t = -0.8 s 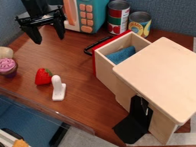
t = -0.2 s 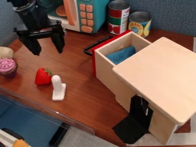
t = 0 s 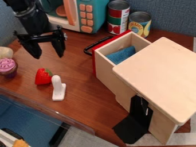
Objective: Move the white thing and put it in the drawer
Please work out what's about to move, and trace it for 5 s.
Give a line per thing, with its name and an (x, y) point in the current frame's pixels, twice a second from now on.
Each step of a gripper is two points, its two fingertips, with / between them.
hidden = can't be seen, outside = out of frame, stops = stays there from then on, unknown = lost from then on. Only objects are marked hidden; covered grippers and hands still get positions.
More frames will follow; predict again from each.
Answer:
white peg with flat base: (58, 88) (58, 88) (58, 88) (59, 81) (59, 70) (78, 46) (108, 41) (126, 41) (132, 44) (129, 52) (128, 55)
black robot gripper: (38, 59)/(61, 57) (44, 73)/(67, 75) (47, 81)/(67, 82) (49, 77)/(65, 77) (51, 65)/(62, 64) (68, 40)/(81, 38) (100, 35)/(113, 34) (119, 36)/(133, 35) (126, 39)/(139, 39) (122, 48)/(137, 48) (113, 51)/(136, 52)

